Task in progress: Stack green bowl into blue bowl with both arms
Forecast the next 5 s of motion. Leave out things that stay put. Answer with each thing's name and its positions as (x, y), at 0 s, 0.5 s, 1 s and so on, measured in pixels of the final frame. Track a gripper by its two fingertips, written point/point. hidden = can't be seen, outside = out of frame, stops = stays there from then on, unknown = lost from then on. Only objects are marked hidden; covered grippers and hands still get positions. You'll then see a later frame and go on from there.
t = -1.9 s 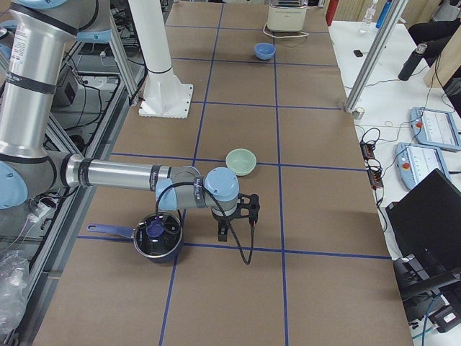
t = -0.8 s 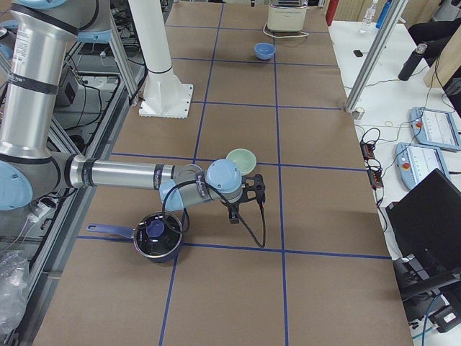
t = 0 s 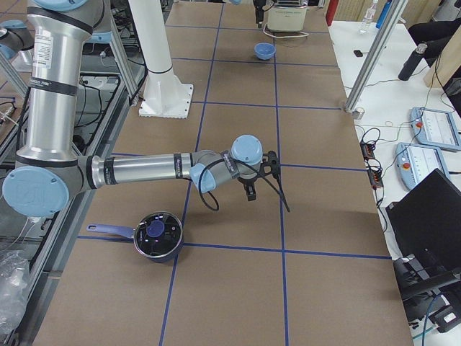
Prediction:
robot's left gripper: (257, 23)/(259, 27) (260, 28)/(262, 33) (262, 31)/(263, 36) (261, 36)/(262, 40) (261, 39)/(262, 44) (261, 42)/(262, 45) stops
robot's right gripper: (245, 172)/(250, 194) (252, 151)/(257, 171) (252, 147)/(258, 164) (250, 151)/(256, 167) (249, 153)/(254, 168) (248, 153)/(254, 168) (247, 154)/(253, 170) (244, 157)/(250, 172) (244, 162)/(251, 177) (244, 165)/(248, 174) (243, 166)/(246, 173)

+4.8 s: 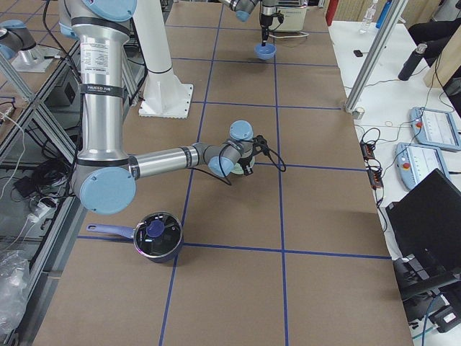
green bowl: (241, 160) (241, 160) (241, 159) (244, 155) (251, 147) (258, 139) (261, 122) (263, 102) (264, 91) (263, 85) (263, 83)
blue bowl: (265, 50) (265, 50) (266, 50) (267, 54) (268, 61) (270, 68) hidden hidden hidden (252, 99) (252, 99)
robot's left gripper: (262, 45)/(262, 45) (262, 45)/(263, 45) (263, 44)/(263, 45) (264, 44)/(264, 44) (267, 51)/(267, 51) (264, 63)/(264, 64) (258, 74)/(259, 75) (252, 83)/(252, 83) (249, 88)/(249, 88) (247, 89)/(248, 90) (248, 85)/(251, 89)
robot's right gripper: (242, 165)/(246, 173) (243, 168)/(245, 172) (244, 169)/(245, 171) (245, 167)/(245, 168) (252, 159)/(252, 160) (260, 145)/(261, 146) (267, 121)/(267, 122) (264, 107)/(264, 108) (263, 99)/(263, 100) (261, 94)/(262, 95) (263, 92)/(263, 93)

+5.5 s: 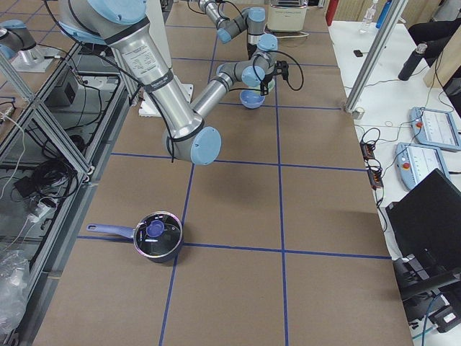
green bowl: (262, 83) (259, 84) (256, 87) (254, 89) (253, 90) (253, 93) stops
robot's left gripper: (251, 73)/(255, 79) (254, 68)/(258, 73) (255, 67)/(258, 73) (255, 67)/(258, 73) (255, 67)/(258, 73) (254, 67)/(257, 73) (254, 67)/(257, 73) (255, 66)/(258, 72) (258, 53)/(260, 58) (259, 35)/(259, 40) (258, 18)/(256, 23)
robot's right gripper: (263, 94)/(263, 94) (260, 95)/(260, 95) (256, 98)/(256, 99) (255, 99)/(256, 100) (256, 99)/(257, 100) (257, 100)/(257, 101) (256, 96)/(258, 103) (259, 93)/(262, 106) (269, 101)/(273, 116) (268, 112)/(271, 128) (261, 146)/(263, 164)

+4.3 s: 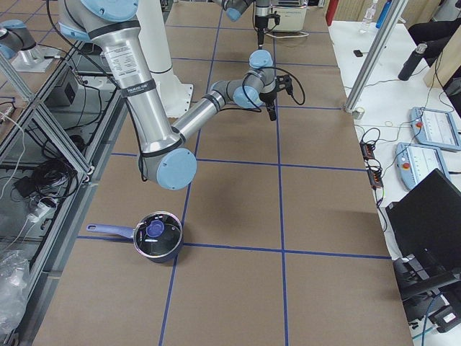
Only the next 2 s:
robot's left gripper: (259, 44)/(259, 49) (259, 26)/(258, 31) (255, 11)/(253, 16) outside/(251, 5) outside
robot's right gripper: (270, 105)/(273, 120) (265, 126)/(267, 144) (255, 164)/(257, 183) (248, 184)/(247, 205) (253, 194)/(252, 218)

